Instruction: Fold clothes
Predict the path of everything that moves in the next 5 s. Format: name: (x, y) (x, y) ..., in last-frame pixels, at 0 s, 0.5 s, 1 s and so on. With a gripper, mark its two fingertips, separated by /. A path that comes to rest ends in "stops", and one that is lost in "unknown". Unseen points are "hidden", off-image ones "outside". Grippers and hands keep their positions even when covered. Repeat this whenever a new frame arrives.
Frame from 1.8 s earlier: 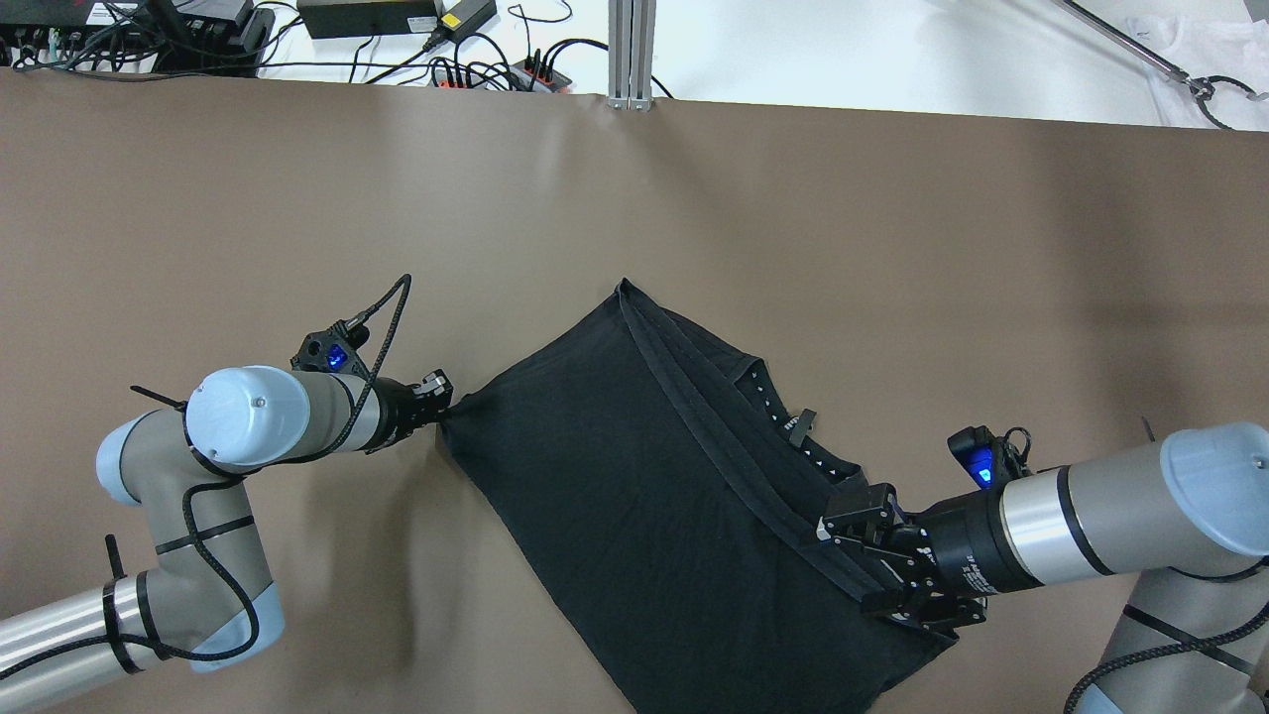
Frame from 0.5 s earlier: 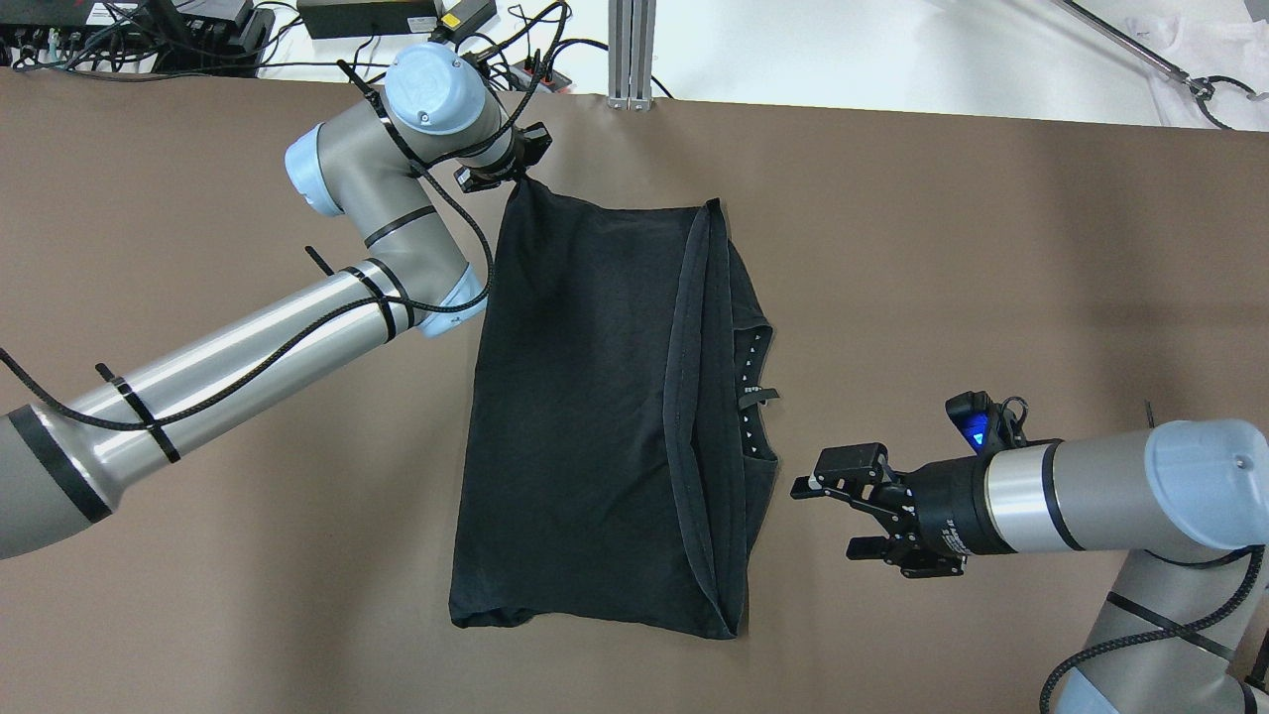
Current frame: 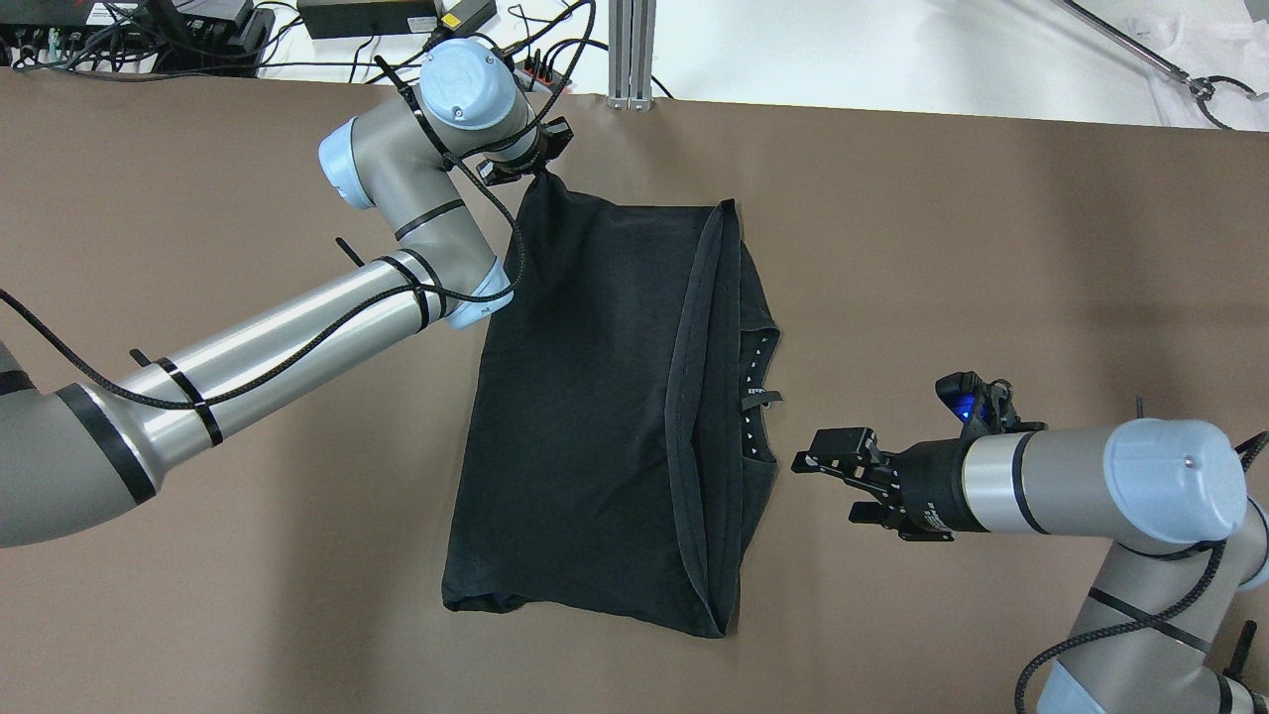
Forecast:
black T-shirt: (611, 409) (611, 409) (611, 409) (611, 409) (611, 409) (611, 409) (611, 409) (616, 419) (622, 430) (627, 441) (628, 445)
robot's left gripper: (539, 171)/(542, 169) (528, 169)/(549, 157) (480, 150)/(535, 119) (428, 141)/(484, 113) (421, 145)/(477, 117) (419, 155)/(474, 127) (416, 166)/(472, 139) (417, 167)/(472, 140) (416, 167)/(471, 140) (423, 162)/(478, 134) (424, 162)/(480, 134)
robot's right gripper: (798, 466)/(850, 512) (745, 466)/(814, 493) (658, 537)/(736, 524) (648, 582)/(702, 562) (653, 586)/(688, 570) (660, 580)/(691, 564) (682, 585)/(711, 570) (684, 592)/(708, 579) (698, 560)/(698, 560) (745, 636)/(746, 636) (748, 615)/(750, 615)

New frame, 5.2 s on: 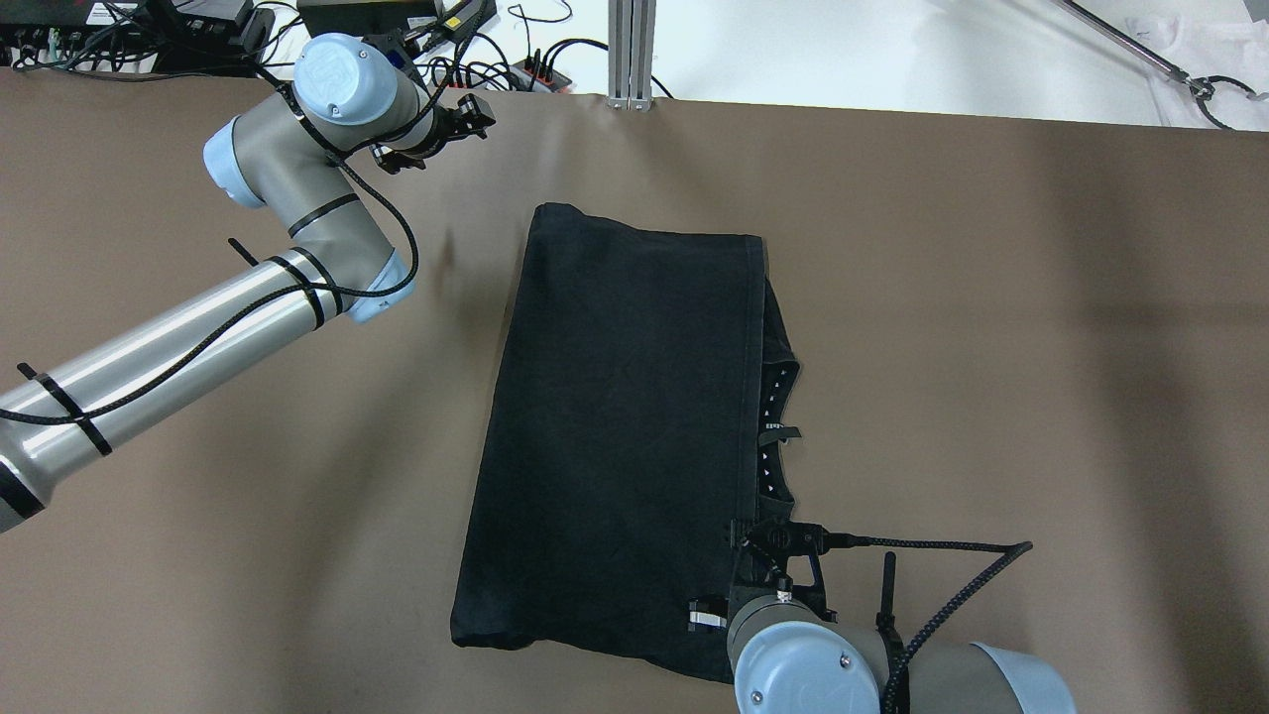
robot's left gripper: (425, 163)/(481, 134) (432, 168)/(488, 140) (445, 173)/(501, 145) (453, 176)/(509, 148) (453, 175)/(509, 147) (456, 177)/(512, 150) (460, 177)/(516, 150) (460, 181)/(516, 153) (457, 238)/(511, 206) (408, 395)/(462, 359) (417, 546)/(469, 511)
robot's right gripper: (741, 605)/(763, 607) (695, 586)/(764, 634) (687, 601)/(741, 662) (719, 618)/(755, 658) (711, 613)/(746, 651) (714, 616)/(748, 653) (713, 624)/(728, 642) (707, 626)/(709, 629) stops

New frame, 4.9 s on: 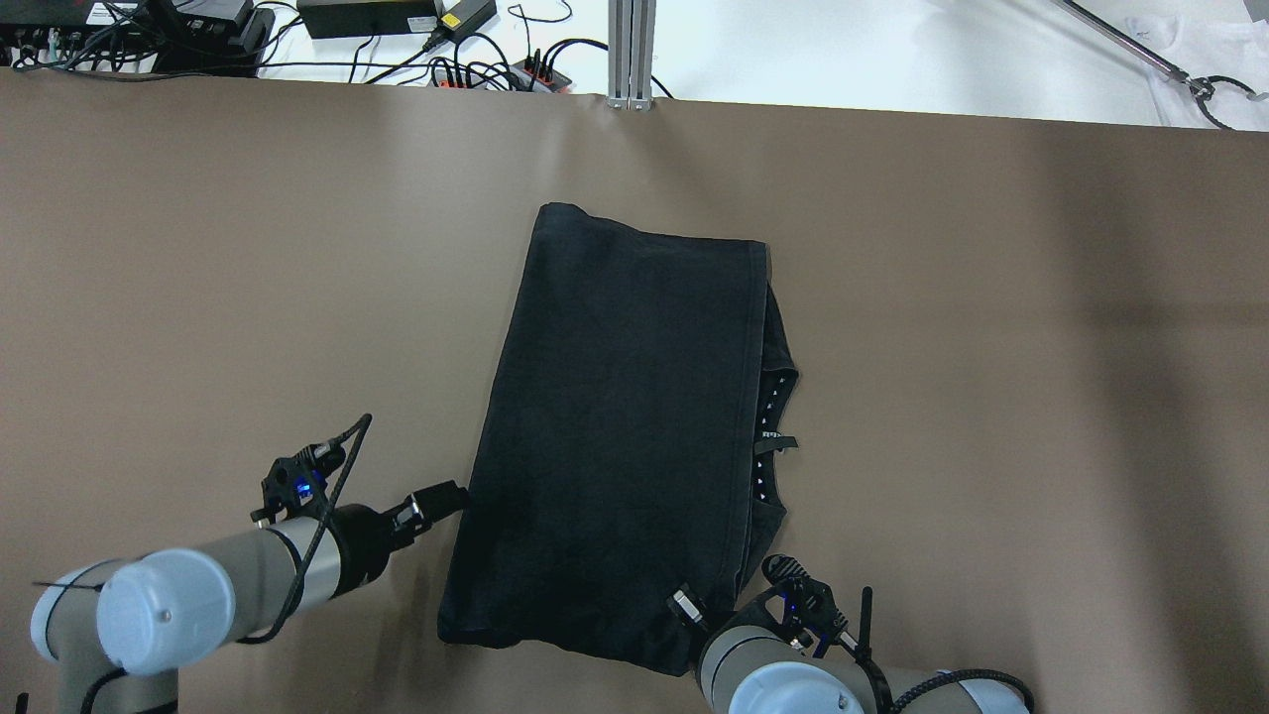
black T-shirt: (623, 444) (623, 444) (623, 444) (623, 444) (623, 444) (623, 447) (629, 457) (637, 436) (639, 375) (641, 339) (650, 321)
robot's left gripper: (417, 532)/(470, 496) (427, 610)/(466, 579) (438, 614)/(460, 596) (438, 619)/(465, 596) (447, 622)/(468, 603) (461, 619)/(463, 618) (447, 629)/(448, 628) (495, 518)/(496, 517) (504, 332)/(506, 330) (529, 214)/(530, 212) (495, 173)/(519, 147)
robot's right gripper: (702, 625)/(704, 627) (701, 625)/(703, 627) (701, 625)/(704, 627) (701, 625)/(704, 627) (701, 625)/(704, 627) (704, 624)/(706, 627) (744, 630)/(746, 633) (735, 569)/(737, 572) (743, 396)/(744, 398) (736, 272)/(738, 274) (760, 191)/(789, 217)

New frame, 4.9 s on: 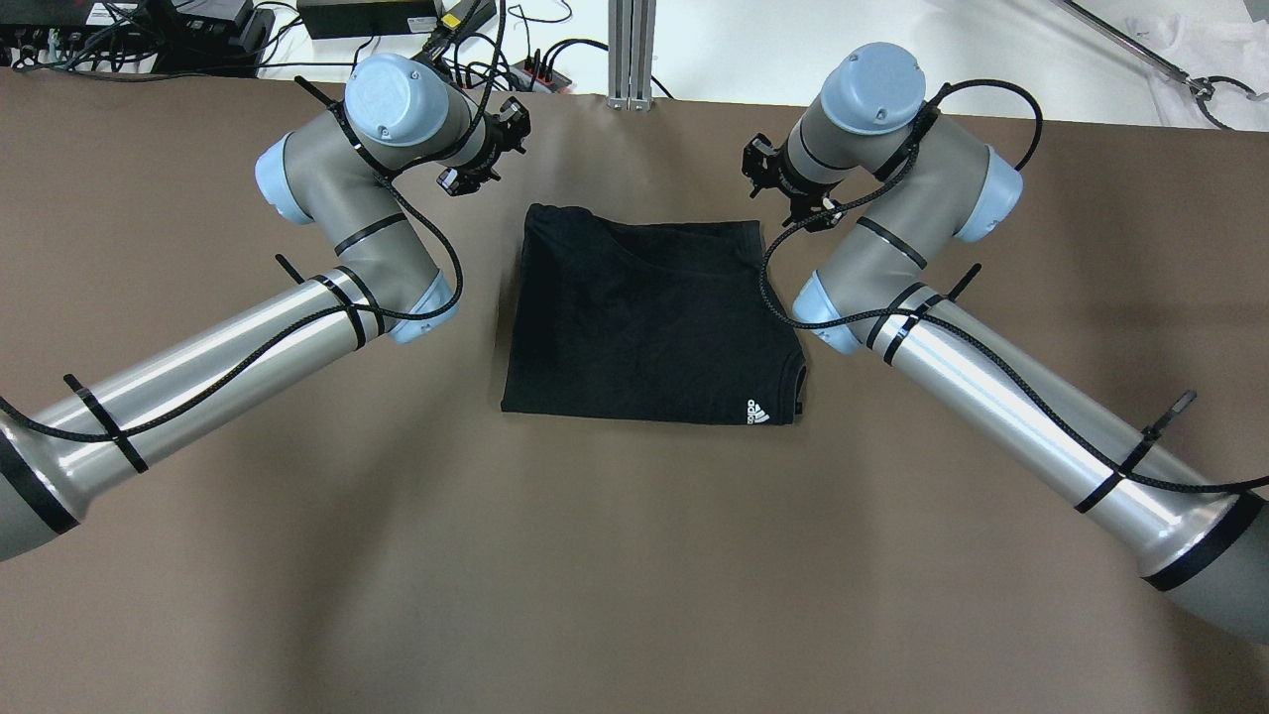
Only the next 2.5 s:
robot's left gripper: (498, 173)/(519, 150) (473, 162)/(521, 120) (303, 80)/(369, 72) (56, 46)/(135, 68) outside outside
robot's right gripper: (757, 197)/(782, 220) (768, 170)/(822, 205) (886, 173)/(950, 179) (1078, 166)/(1149, 145) outside outside

